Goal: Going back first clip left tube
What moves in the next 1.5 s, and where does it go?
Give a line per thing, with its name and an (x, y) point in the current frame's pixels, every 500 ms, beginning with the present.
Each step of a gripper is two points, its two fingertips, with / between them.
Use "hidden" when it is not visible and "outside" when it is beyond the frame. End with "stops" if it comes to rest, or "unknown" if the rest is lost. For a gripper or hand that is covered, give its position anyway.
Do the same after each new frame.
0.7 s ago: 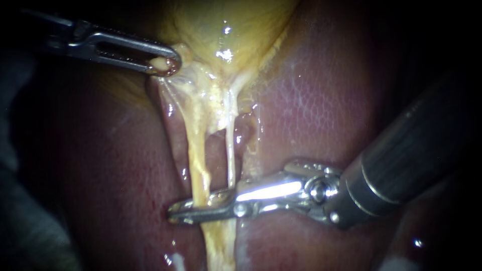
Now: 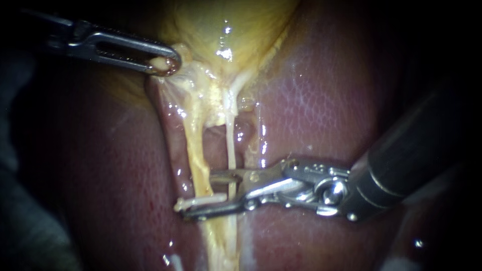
white surgical clip: (200, 202) (199, 202) (203, 205) (213, 210)
yellow gallbladder with tubes: (222, 52) (221, 52) (224, 55) (232, 61)
left gripper: (181, 62)/(175, 70) (178, 62)/(173, 71) (183, 68)/(178, 77) (201, 81)/(196, 89)
right gripper: (191, 177)/(181, 216) (248, 159)/(245, 205) (284, 141)/(284, 189) (291, 136)/(291, 185)

